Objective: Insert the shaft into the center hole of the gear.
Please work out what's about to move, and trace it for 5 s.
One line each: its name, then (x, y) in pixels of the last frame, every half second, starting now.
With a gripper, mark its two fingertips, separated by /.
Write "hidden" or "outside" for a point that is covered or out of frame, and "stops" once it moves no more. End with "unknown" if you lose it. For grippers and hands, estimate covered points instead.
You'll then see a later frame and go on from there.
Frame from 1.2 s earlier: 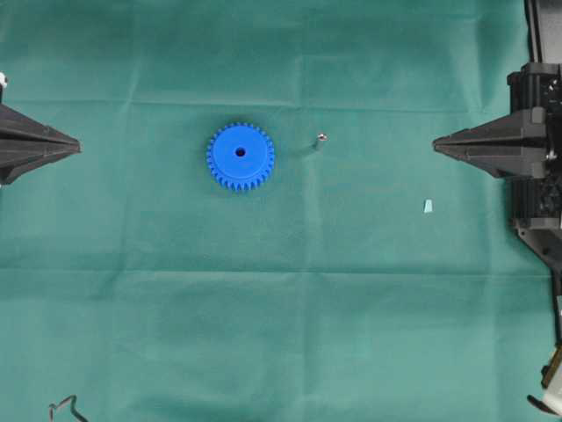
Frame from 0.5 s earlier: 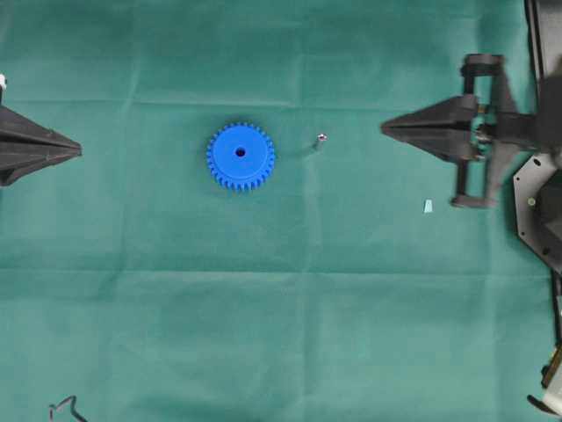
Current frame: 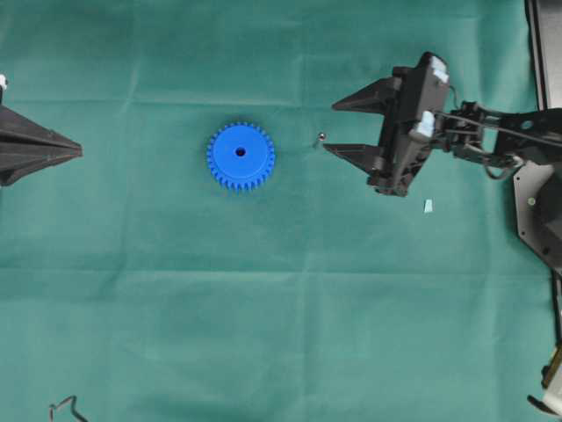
small metal shaft: (320, 142) (320, 141) (320, 140) (317, 133) (314, 127) (259, 131) (241, 137) (237, 142) stops
robot's right gripper: (324, 146)/(337, 105) (312, 150)/(326, 116) (316, 135)/(320, 128) (317, 137)/(320, 129) (315, 126)/(319, 117) (255, 133)/(258, 124) (237, 139)/(240, 130) (234, 142)/(237, 133) (234, 144)/(237, 135) (233, 148)/(236, 139) (232, 137)/(235, 128)

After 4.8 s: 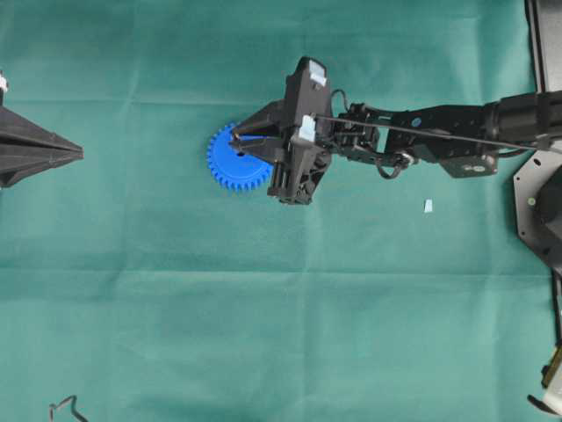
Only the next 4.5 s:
robot's right gripper: (232, 141)/(235, 132) (235, 140)/(238, 131) (236, 145)/(239, 137) (236, 151)/(239, 142) (234, 152)/(237, 144) (225, 167)/(241, 122) (246, 146)/(259, 96) (322, 142)/(332, 89) (371, 144)/(379, 91) unknown

